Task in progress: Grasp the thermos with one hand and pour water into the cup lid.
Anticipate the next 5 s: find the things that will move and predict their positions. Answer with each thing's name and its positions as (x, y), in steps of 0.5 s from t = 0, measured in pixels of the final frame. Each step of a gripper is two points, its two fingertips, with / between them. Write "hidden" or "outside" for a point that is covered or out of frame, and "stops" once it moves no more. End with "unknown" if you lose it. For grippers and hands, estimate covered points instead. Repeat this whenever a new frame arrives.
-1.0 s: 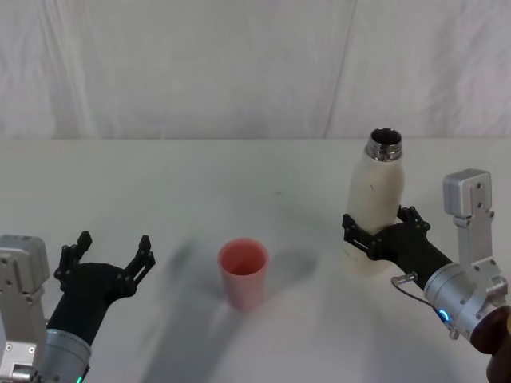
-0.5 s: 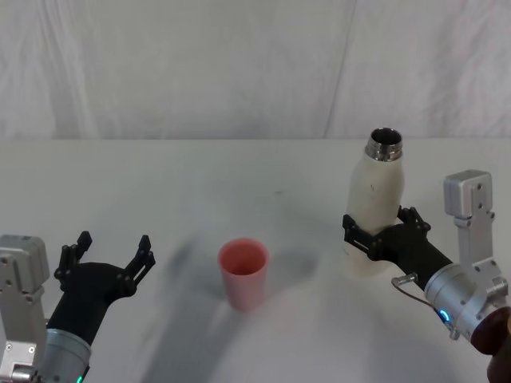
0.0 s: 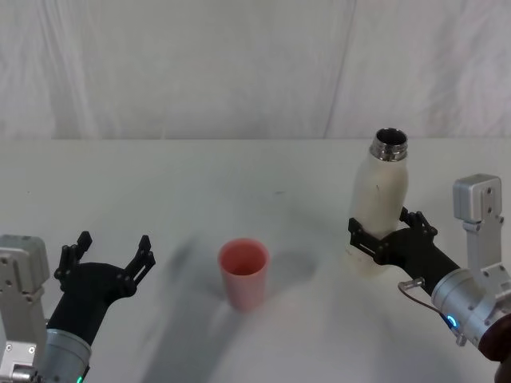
robot's right gripper: (350, 221)/(394, 209) (357, 238)/(400, 226) (374, 250)/(418, 239) (400, 242)/(449, 231) (415, 236)/(466, 226) (414, 245)/(467, 235) (408, 243)/(462, 234) (403, 247)/(457, 237) stops

